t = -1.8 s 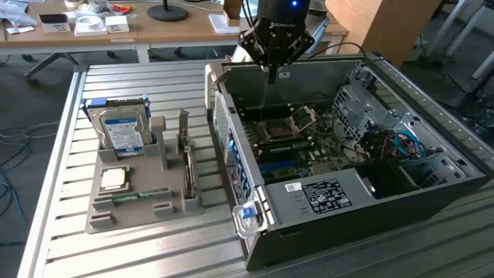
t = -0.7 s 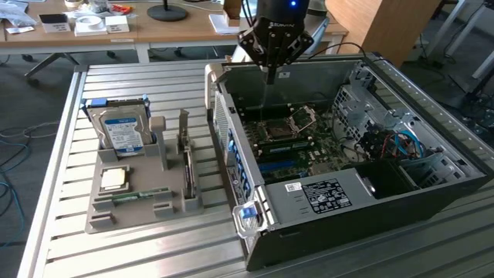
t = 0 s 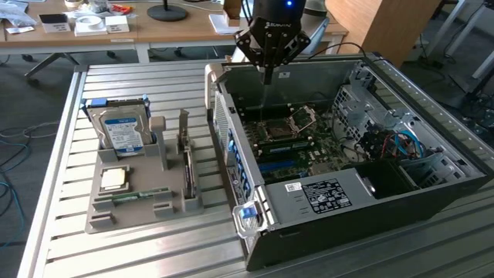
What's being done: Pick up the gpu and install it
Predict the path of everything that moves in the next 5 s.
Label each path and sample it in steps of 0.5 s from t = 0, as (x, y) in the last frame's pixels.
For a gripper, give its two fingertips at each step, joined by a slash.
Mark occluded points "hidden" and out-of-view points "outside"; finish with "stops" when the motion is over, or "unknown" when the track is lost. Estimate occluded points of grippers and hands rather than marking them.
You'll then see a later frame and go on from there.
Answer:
gripper: (264, 82)/(263, 82) (261, 82)/(260, 82) (257, 83)/(257, 83) (254, 83)/(253, 83) (250, 83)/(250, 83) (246, 83)/(246, 83) (243, 84)/(242, 84) (239, 84)/(238, 84) (234, 84)/(234, 85) (231, 85)/(230, 85) (227, 85)/(226, 85)

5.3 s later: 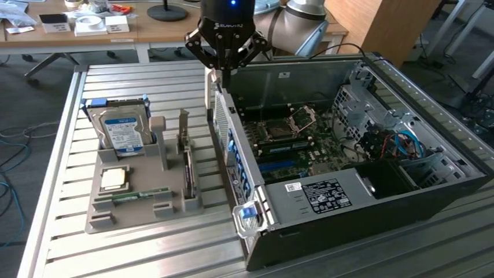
gripper: (224, 85)/(224, 85) (220, 86)/(220, 86) (216, 86)/(216, 86) (212, 86)/(212, 86) (208, 87)/(208, 87) (206, 87)/(205, 87) (205, 87)/(205, 87) (204, 87)/(203, 87) (200, 88)/(200, 88) (196, 88)/(196, 88) (192, 89)/(192, 89)

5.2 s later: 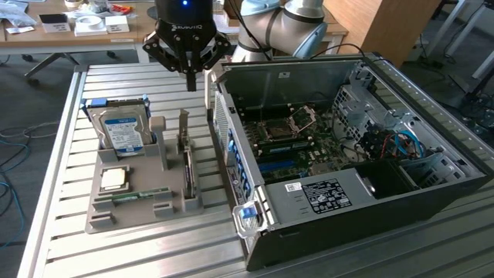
gripper: (191, 89)/(191, 89) (187, 89)/(187, 89) (183, 89)/(183, 89) (179, 90)/(178, 90) (178, 90)/(178, 90) (178, 91)/(178, 91) (179, 95)/(179, 95) (180, 99)/(180, 99) (181, 103)/(180, 103) (181, 107)/(180, 107) (180, 109)/(179, 109)

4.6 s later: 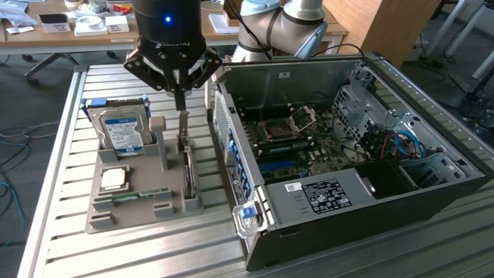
gripper: (181, 108)/(180, 108) (179, 110)/(179, 110) (178, 110)/(178, 110) (178, 111)/(177, 111) (178, 111)/(177, 111) (178, 111)/(177, 111) (178, 111)/(177, 111) (183, 111)/(173, 111) (189, 110)/(167, 111) stops

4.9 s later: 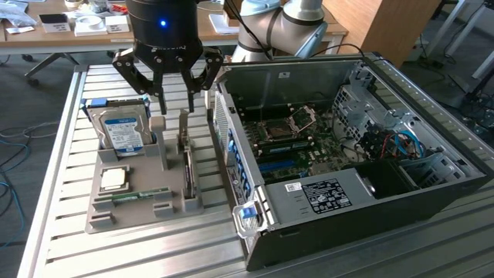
gripper: (190, 109)/(165, 111) (190, 111)/(165, 112) (190, 112)/(165, 114) (190, 113)/(166, 114) (190, 113)/(166, 115) (190, 115)/(166, 116) (190, 116)/(166, 118) (190, 116)/(166, 118) (190, 118)/(166, 120) (190, 119)/(167, 121) (191, 122)/(167, 124)

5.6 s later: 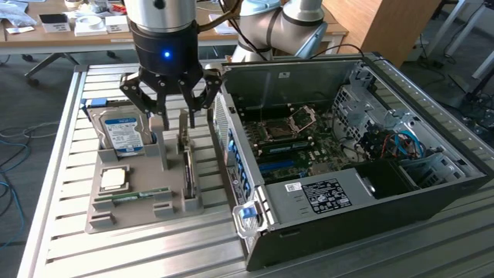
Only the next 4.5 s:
gripper: (191, 126)/(168, 128) (191, 128)/(168, 130) (191, 130)/(168, 132) (191, 130)/(168, 132) (191, 131)/(168, 132) (191, 132)/(169, 134) (191, 135)/(169, 137) (192, 136)/(169, 138) (192, 138)/(169, 140) (192, 141)/(170, 143)

